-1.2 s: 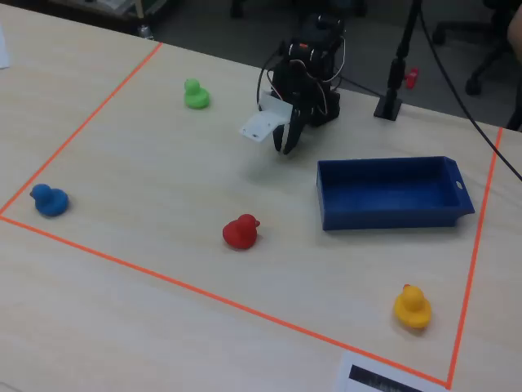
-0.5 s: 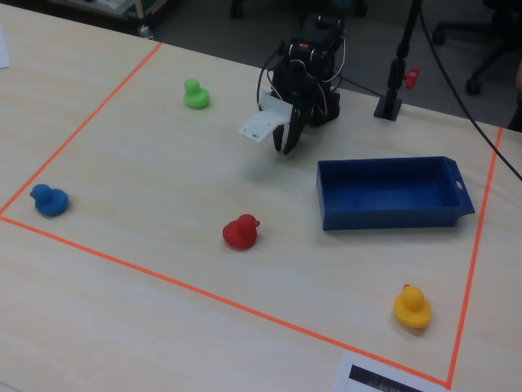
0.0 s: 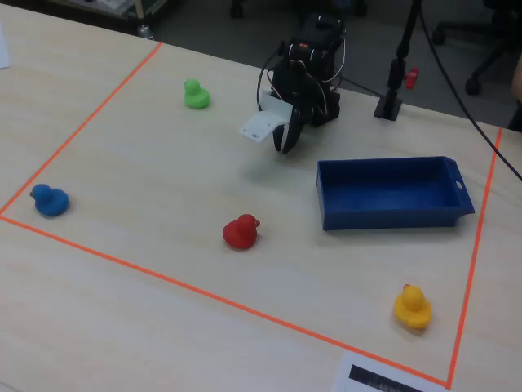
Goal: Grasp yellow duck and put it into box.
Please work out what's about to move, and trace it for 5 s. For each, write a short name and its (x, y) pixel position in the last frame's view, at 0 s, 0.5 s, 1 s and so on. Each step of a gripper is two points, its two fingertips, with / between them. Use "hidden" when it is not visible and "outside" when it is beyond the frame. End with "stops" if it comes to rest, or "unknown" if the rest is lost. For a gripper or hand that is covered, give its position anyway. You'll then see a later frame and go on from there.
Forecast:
yellow rubber duck: (413, 308) (413, 308) (413, 308) (413, 308) (413, 308) (413, 308) (413, 308) (413, 308) (414, 308) (410, 277) (388, 185)
gripper: (281, 153)/(282, 153) (274, 142)/(290, 147) (332, 158)/(374, 161) (378, 235)/(423, 236) (397, 255)/(443, 252) (399, 281)/(443, 274) (400, 290)/(442, 281) (407, 301)/(448, 292) (407, 309)/(444, 301) (398, 309)/(403, 308) (383, 156)/(389, 155)

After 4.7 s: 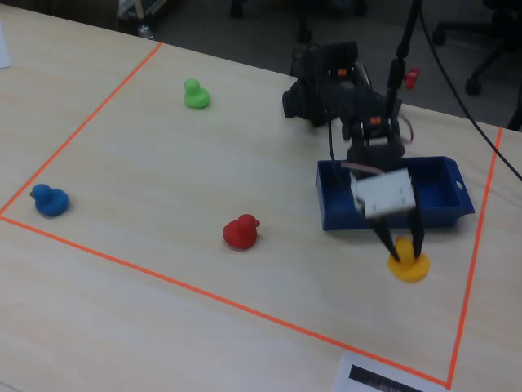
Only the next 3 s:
yellow rubber duck: (409, 261) (374, 134) (399, 154) (408, 180) (415, 180) stops
gripper: (402, 265)/(408, 264) (368, 138)/(373, 138) (392, 158)/(396, 159) (393, 171)/(431, 177) (306, 119)/(306, 119) (279, 152)/(279, 152) (279, 152)/(279, 152)

